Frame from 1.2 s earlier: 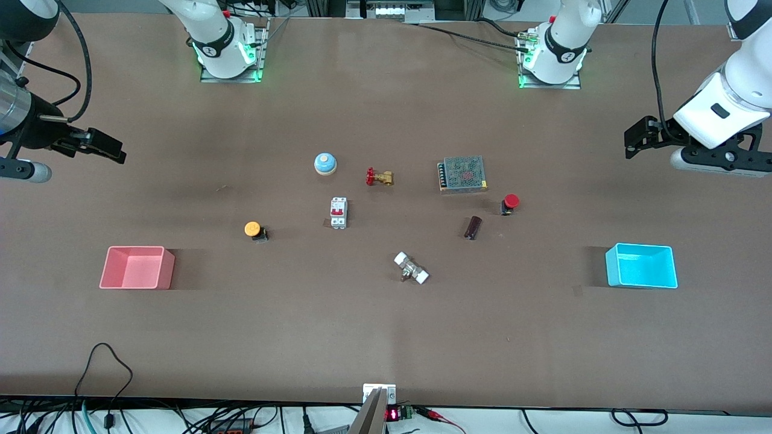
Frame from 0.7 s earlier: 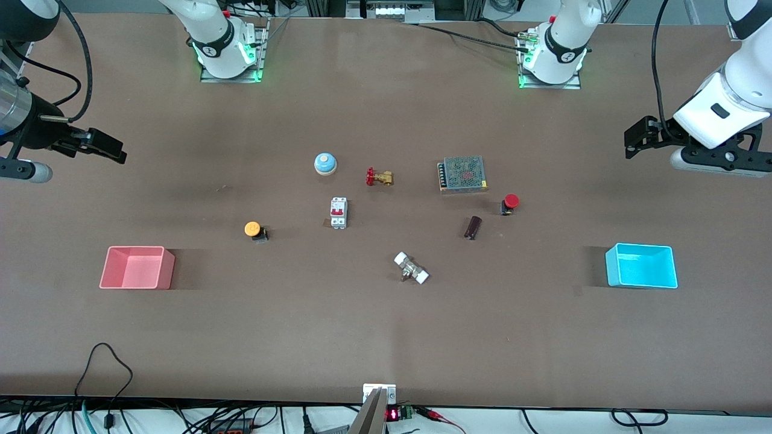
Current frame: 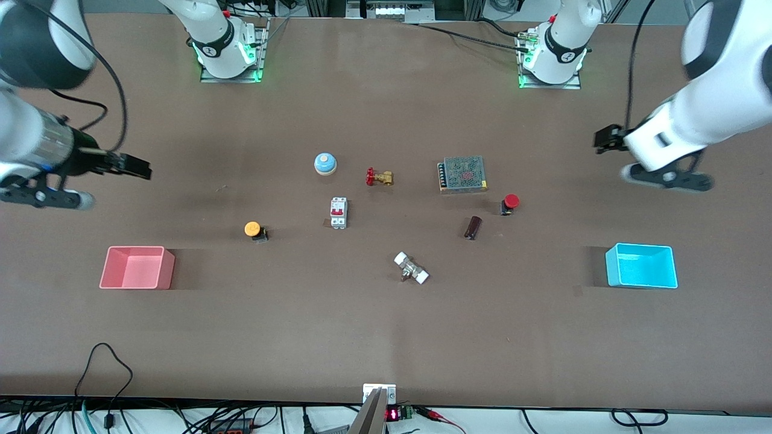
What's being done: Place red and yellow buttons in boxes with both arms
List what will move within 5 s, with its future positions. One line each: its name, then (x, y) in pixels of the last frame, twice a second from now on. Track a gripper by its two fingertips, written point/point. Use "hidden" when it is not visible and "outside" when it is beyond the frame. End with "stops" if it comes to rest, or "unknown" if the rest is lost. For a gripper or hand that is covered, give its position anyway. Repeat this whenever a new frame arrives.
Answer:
yellow push button: (255, 230) (255, 230) (255, 230) (255, 230) (255, 230) (255, 230) (255, 230) (255, 230) (231, 235) (154, 242) (135, 252)
robot's left gripper: (600, 150)/(644, 157) (531, 184)/(570, 188) (511, 204)/(544, 207) (498, 203)/(530, 205) (491, 206)/(522, 208) (493, 207)/(517, 209) (498, 209)/(511, 210) (518, 215)/(531, 215) (557, 227)/(572, 227) (622, 254)/(638, 255) (647, 273)/(662, 274)
robot's right gripper: (105, 171)/(147, 175) (166, 207)/(204, 208) (200, 227)/(236, 226) (222, 237)/(255, 233) (233, 237)/(265, 233) (236, 237)/(268, 232) (240, 237)/(269, 232) (250, 236)/(263, 234) (236, 242)/(250, 239) (142, 243)/(159, 243) (104, 256)/(119, 255)

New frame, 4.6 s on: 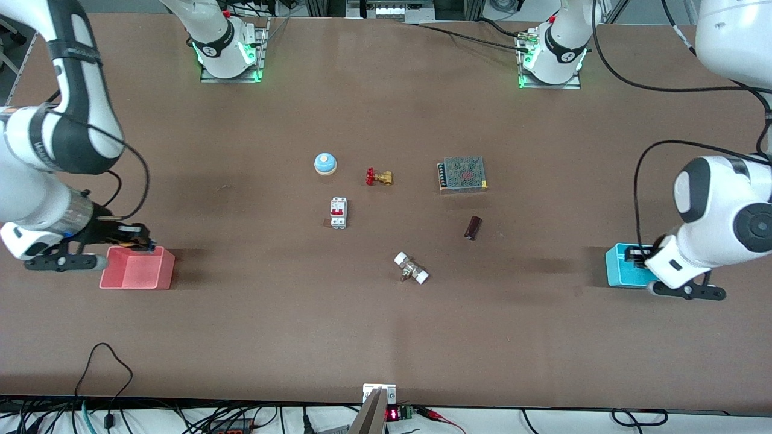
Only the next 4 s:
yellow push button: (137, 244) (135, 254) (132, 264) (135, 267) stops
robot's left gripper: (633, 260)/(648, 261) (644, 272)/(659, 273) (635, 268)/(649, 269) (623, 267)/(636, 269) (621, 267)/(639, 268) (626, 266)/(661, 269) (646, 231)/(689, 239) (643, 199)/(692, 208) (630, 180)/(679, 187)
robot's right gripper: (130, 244)/(147, 244) (106, 260)/(121, 260) (122, 267)/(137, 267) (133, 269)/(146, 269) (136, 271)/(150, 271) (129, 270)/(155, 270) (112, 261)/(145, 260) (82, 229)/(120, 224) (50, 174)/(98, 167)

